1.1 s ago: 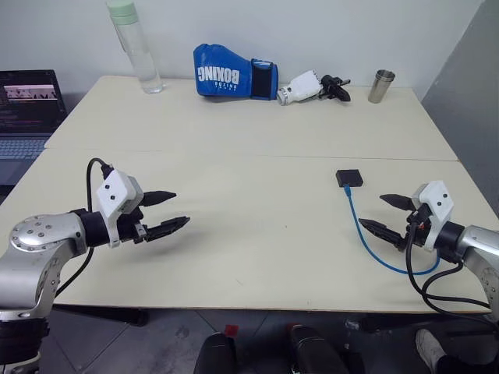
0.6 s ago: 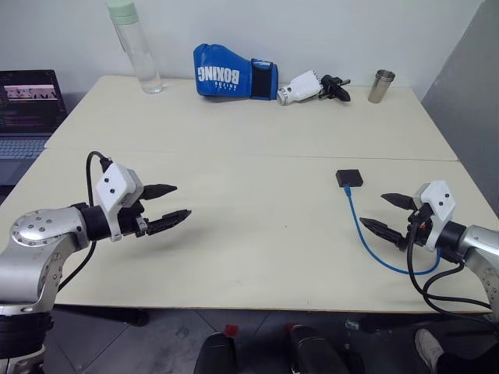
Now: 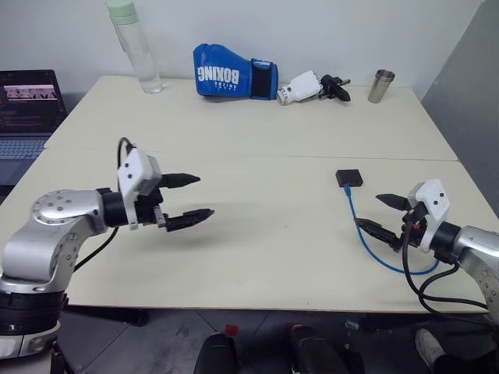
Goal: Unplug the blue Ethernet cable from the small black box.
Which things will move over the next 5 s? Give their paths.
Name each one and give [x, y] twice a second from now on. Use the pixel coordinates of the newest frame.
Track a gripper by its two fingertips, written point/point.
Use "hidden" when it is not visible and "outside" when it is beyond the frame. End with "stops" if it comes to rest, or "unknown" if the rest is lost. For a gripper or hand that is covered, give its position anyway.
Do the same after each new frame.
small black box: [349, 178] [349, 178] [347, 177] [332, 180] [271, 195] [245, 190] [243, 195] [243, 197] [246, 196] stops
blue Ethernet cable: [395, 238] [395, 238] [395, 237] [391, 235] [369, 225] [348, 218] [346, 218] stops
left gripper: [200, 179]/[214, 211] [249, 178]/[256, 214] [246, 178]/[254, 213] [242, 178]/[249, 212] [233, 182]/[240, 208] [241, 183]/[245, 202] [242, 188]/[246, 199] [243, 191]/[247, 201] stops
right gripper: [375, 196]/[354, 219] [362, 185]/[336, 196] [356, 185]/[340, 192] [340, 190]/[334, 194] [292, 198]/[291, 204] [268, 189]/[269, 196] [265, 191]/[267, 201] [266, 187]/[265, 203] [271, 178]/[264, 199] [261, 195]/[256, 212] [260, 197]/[255, 211]

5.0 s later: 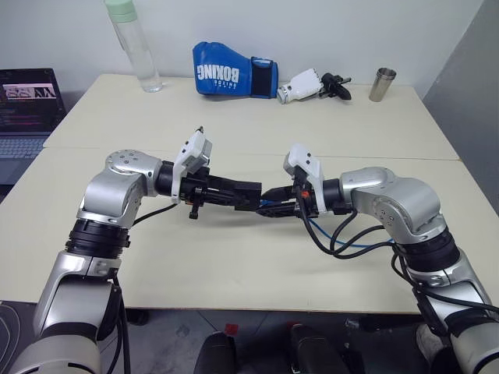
small black box: [248, 196] [248, 200] [248, 200] [248, 199] [249, 198] [248, 199] [243, 200] [240, 197] [234, 192] [212, 180] [195, 170]
blue Ethernet cable: [343, 221] [343, 222] [343, 222] [343, 222] [342, 221] [343, 222] [353, 226] [374, 231] [392, 235] stops
left gripper: [246, 192]/[249, 202] [247, 196]/[249, 206] [247, 195]/[250, 206] [248, 194]/[250, 205] [248, 192]/[250, 204] [248, 194]/[250, 205] [242, 194]/[244, 206] [239, 191]/[242, 202] [232, 186]/[236, 197] [208, 174]/[217, 185] [186, 162]/[204, 178]
right gripper: [260, 197]/[255, 211] [261, 201]/[259, 211] [261, 201]/[259, 213] [262, 200]/[259, 213] [262, 199]/[259, 213] [263, 203]/[261, 212] [278, 206]/[275, 213] [301, 205]/[296, 220] [314, 201]/[306, 222] [283, 183]/[273, 208] [259, 170]/[248, 199]

